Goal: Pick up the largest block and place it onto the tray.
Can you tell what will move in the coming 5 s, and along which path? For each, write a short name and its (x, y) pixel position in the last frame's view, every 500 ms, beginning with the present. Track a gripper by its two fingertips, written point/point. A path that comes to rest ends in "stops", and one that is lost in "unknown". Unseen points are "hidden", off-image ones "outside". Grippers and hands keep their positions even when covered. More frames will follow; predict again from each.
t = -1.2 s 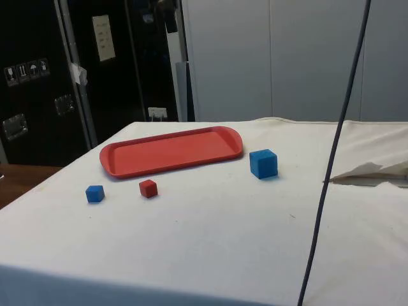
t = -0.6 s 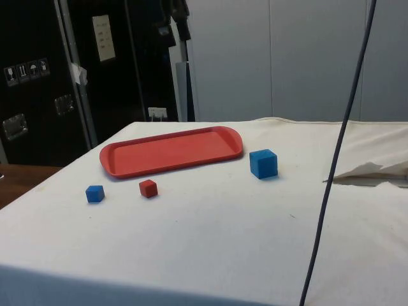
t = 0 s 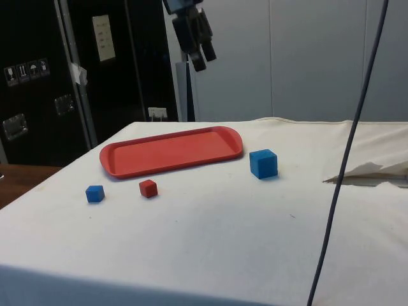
large blue cube: (263, 164) (263, 164) (263, 164) (263, 164) (263, 164) (263, 164) (263, 164) (255, 152) (243, 133) (225, 115) (207, 97)
robot gripper: (201, 69)/(212, 59) (222, 90)/(230, 78) (233, 113)/(239, 100) (245, 134)/(248, 119) (256, 151)/(257, 135) (262, 160)/(262, 146) (267, 168)/(266, 156) (258, 156)/(258, 144) (246, 137)/(247, 127) (228, 118)/(229, 108) (210, 99)/(212, 90)

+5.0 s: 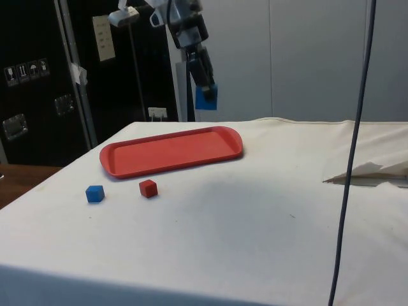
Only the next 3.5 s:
large blue cube: (207, 97) (195, 94) (183, 91) (174, 100) (167, 116) (168, 134) (168, 145) (168, 146)
robot gripper: (210, 99)/(212, 90) (197, 96)/(199, 87) (184, 93)/(187, 85) (175, 102)/(178, 94) (168, 119)/(171, 110) (169, 137)/(173, 128) (168, 142)/(175, 131) (167, 136)/(174, 124)

